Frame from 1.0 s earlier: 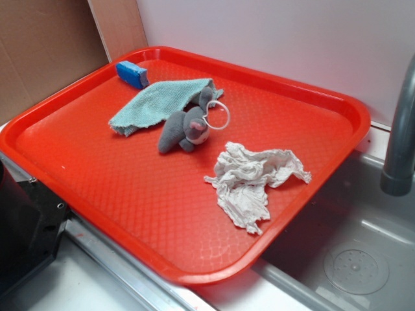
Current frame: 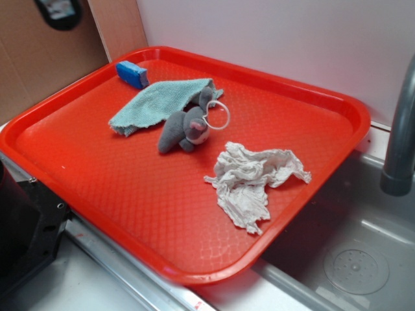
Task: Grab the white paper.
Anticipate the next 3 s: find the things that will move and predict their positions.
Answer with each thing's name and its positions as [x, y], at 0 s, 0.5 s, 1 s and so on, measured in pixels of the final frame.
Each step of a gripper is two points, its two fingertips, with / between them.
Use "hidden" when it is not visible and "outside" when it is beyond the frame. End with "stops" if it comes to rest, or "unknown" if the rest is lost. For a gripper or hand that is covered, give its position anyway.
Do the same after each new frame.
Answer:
crumpled white paper: [251, 181] [251, 181] [251, 181] [246, 179] [241, 176] [201, 114] [121, 27]
robot's right gripper: outside/[77, 18] [183, 34]/[184, 67] [243, 107]/[244, 144] [259, 164]/[255, 204] [248, 165]/[247, 184] [208, 109]/[214, 120] [121, 24]/[133, 28]

